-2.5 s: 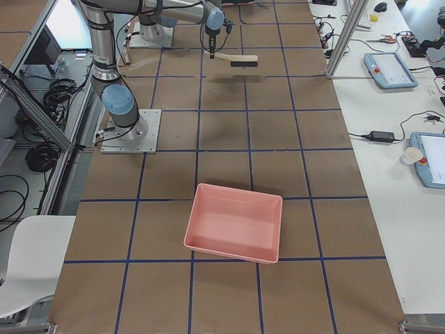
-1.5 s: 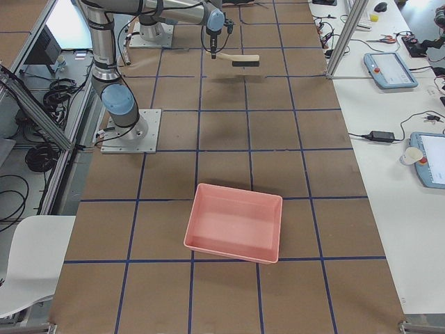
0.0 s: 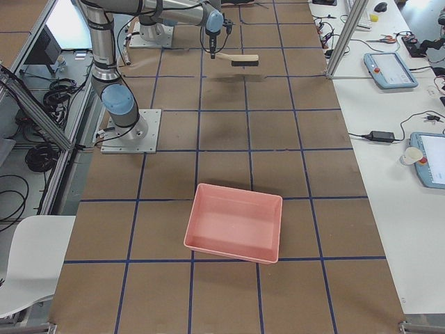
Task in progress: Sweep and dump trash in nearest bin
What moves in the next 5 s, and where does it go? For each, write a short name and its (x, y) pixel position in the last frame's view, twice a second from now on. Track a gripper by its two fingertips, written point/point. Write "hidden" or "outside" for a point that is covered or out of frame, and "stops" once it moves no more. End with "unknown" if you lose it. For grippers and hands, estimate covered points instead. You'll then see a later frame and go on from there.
beige hand brush with black bristles: (236, 59) (231, 64) (227, 67) (225, 68) stops
robot's right gripper: (213, 56)/(213, 59) (209, 61)/(209, 64) (204, 65)/(204, 67) (202, 66)/(202, 68) (202, 67)/(202, 69) (202, 65)/(202, 70) (208, 56)/(207, 64) (218, 45)/(217, 54) (219, 41)/(217, 51) (217, 41)/(215, 50) (221, 41)/(218, 51)

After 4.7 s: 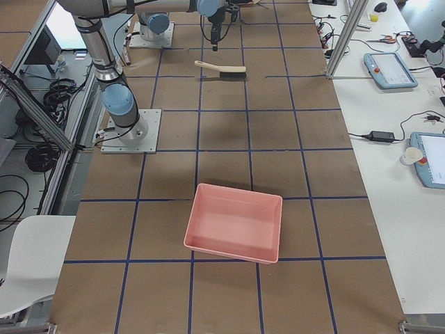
beige dustpan: hidden (275, 3) (277, 18) (279, 36) (280, 51) (278, 62) (277, 69) (276, 70) stops
robot's left gripper: outside outside outside/(257, 0) (257, 17)/(255, 20) (253, 40)/(251, 43) (252, 52)/(251, 55) (249, 58)/(248, 62) (248, 60)/(247, 64) stops
robot's right gripper: (218, 41)/(215, 51) (223, 40)/(220, 51) (231, 41)/(229, 54) stops

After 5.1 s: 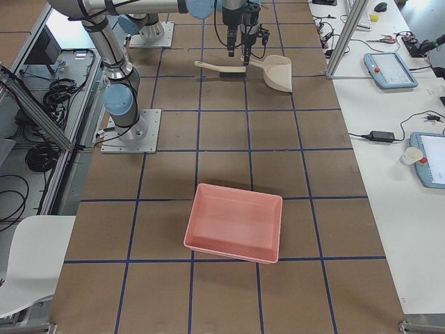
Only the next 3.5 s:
robot's left gripper: (247, 62)/(247, 66) (248, 54)/(248, 64) (251, 31)/(251, 41) (247, 1)/(245, 9) outside outside stops
robot's right gripper: (234, 42)/(232, 56) (234, 42)/(232, 56) (234, 42)/(232, 56) (233, 43)/(231, 56) (233, 42)/(231, 55) (236, 38)/(234, 52) (240, 36)/(238, 50) (241, 36)/(239, 50)

